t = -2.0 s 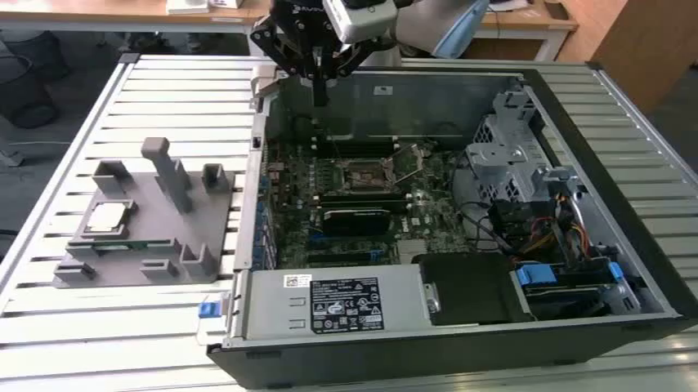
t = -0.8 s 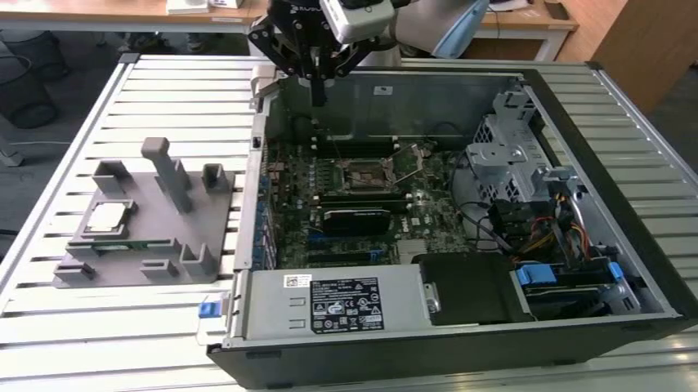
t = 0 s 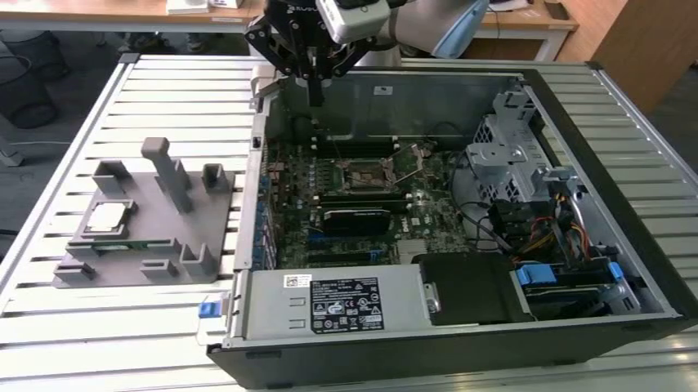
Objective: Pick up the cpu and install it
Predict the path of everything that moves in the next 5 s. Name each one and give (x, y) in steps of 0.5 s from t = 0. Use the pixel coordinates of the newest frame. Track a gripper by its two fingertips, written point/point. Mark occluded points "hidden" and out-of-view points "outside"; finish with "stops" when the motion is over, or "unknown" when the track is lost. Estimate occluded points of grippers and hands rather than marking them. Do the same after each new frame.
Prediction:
gripper: (317, 108)/(317, 108) (316, 108)/(316, 108) (315, 108)/(315, 108) (314, 108)/(313, 108) (313, 108)/(312, 108) (312, 108)/(311, 108) (311, 108)/(310, 108) (309, 109)/(308, 109) (307, 109)/(306, 109) stops

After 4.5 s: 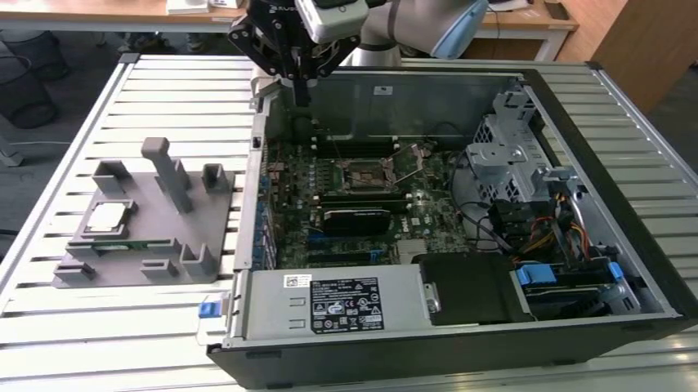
gripper: (304, 109)/(304, 109) (302, 109)/(301, 109) (300, 109)/(300, 109) (298, 109)/(297, 109) (295, 109)/(294, 109) (291, 109)/(291, 109) (288, 109)/(287, 109) (284, 109)/(284, 109) (281, 109)/(280, 109) (277, 109)/(277, 109) (273, 109)/(273, 109)

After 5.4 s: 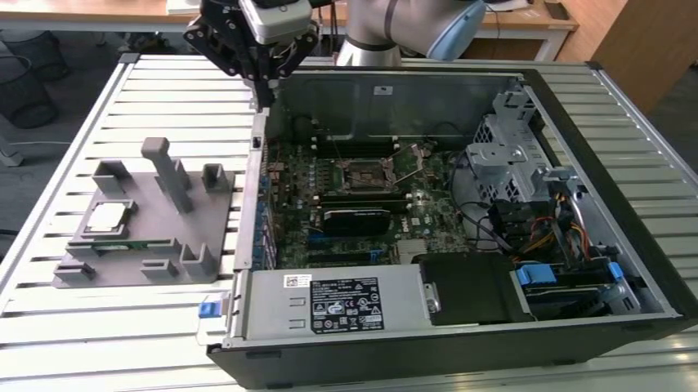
gripper: (270, 109)/(269, 109) (265, 109)/(265, 109) (260, 109)/(260, 109) (256, 109)/(255, 109) (251, 110)/(251, 110) (247, 110)/(246, 110) (241, 110)/(241, 110) (234, 110)/(234, 110) (229, 111)/(229, 111) (224, 111)/(224, 111) (220, 111)/(220, 111)

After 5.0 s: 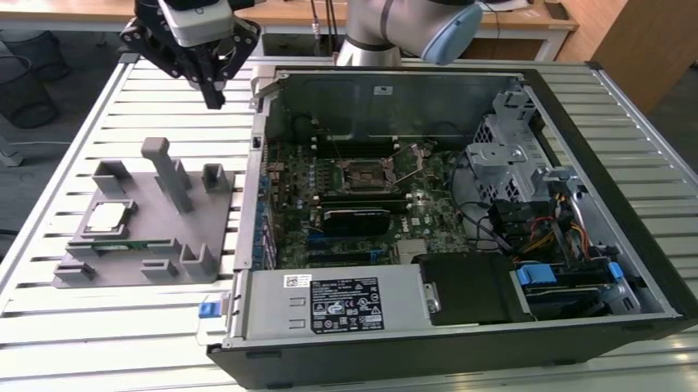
gripper: (220, 111)/(220, 111) (216, 111)/(215, 111) (212, 112)/(212, 112) (208, 112)/(208, 112) (205, 112)/(204, 112) (201, 112)/(201, 112) (198, 112)/(197, 112) (194, 112)/(194, 112) (191, 113)/(191, 113) (188, 113)/(188, 113) (185, 113)/(184, 113)

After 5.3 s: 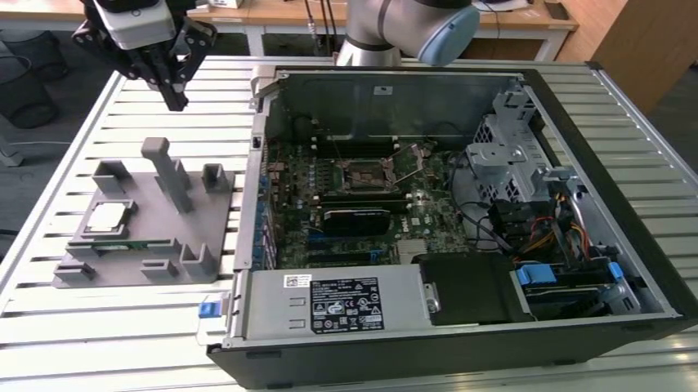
gripper: (183, 113)/(183, 113) (181, 113)/(181, 113) (178, 113)/(177, 113) (174, 114)/(173, 113) (168, 114)/(168, 114) (161, 114)/(160, 114) (148, 114)/(147, 114) (129, 112)/(128, 112) (111, 113)/(110, 113) (92, 114)/(92, 114) (76, 115)/(75, 115)

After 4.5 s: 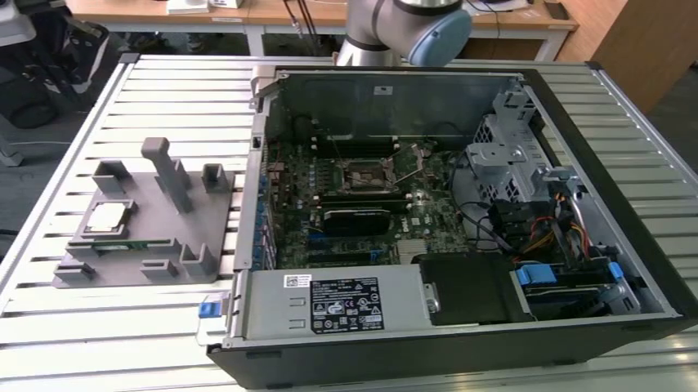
gripper: (92, 114)/(92, 114) (76, 115)/(75, 115) (58, 115)/(58, 115) (46, 116)/(45, 115) (40, 117)/(40, 117) (40, 120)/(40, 120) (42, 126)/(42, 126) (44, 133)/(44, 133) (51, 141)/(47, 141) (64, 146)/(45, 146) (76, 151)/(40, 149)

